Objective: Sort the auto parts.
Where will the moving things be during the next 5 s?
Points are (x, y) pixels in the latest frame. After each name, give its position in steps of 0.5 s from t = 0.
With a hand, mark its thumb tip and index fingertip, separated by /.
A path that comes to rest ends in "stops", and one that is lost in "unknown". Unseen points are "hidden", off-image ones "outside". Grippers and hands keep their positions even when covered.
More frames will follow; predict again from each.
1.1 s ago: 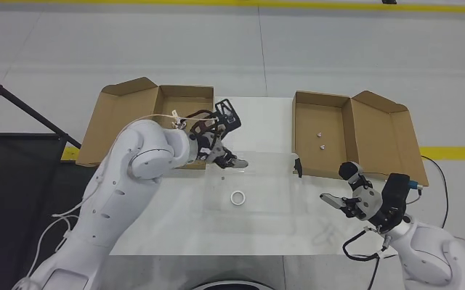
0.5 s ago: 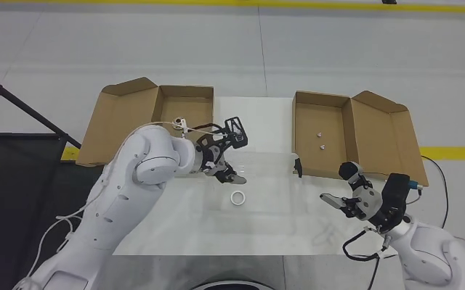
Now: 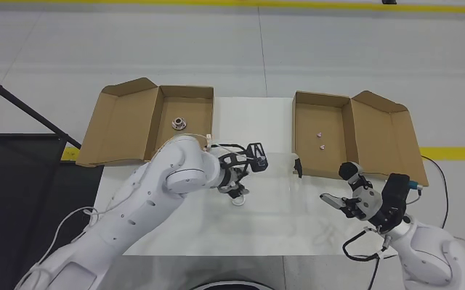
silver metal ring: (238, 198) (238, 198) (238, 198) (238, 197) (245, 186) (243, 167) (243, 166) (248, 137) (241, 130) (202, 120) (190, 118)
left robot hand: (238, 174)/(248, 192) (237, 186)/(242, 198) (238, 188)/(241, 198) (238, 190)/(240, 198) (245, 178)/(246, 187) (240, 157)/(243, 167) (240, 156)/(243, 165) (242, 130)/(246, 138) (235, 123)/(240, 131) (195, 115)/(201, 122) (184, 115)/(191, 120)

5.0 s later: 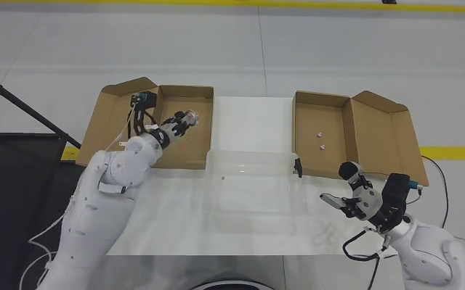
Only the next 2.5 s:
silver metal ring: (190, 118) (180, 136) (177, 141) (174, 144) stops
left robot hand: (184, 115)/(191, 120) (175, 131)/(182, 137) (172, 135)/(180, 140) (168, 127)/(184, 133) (159, 117)/(189, 116) (150, 112)/(188, 107)
right robot hand: (344, 168)/(320, 196) (344, 168)/(320, 196) (344, 168)/(320, 196) (344, 168)/(320, 195) (357, 162)/(334, 181) (375, 154)/(353, 162)

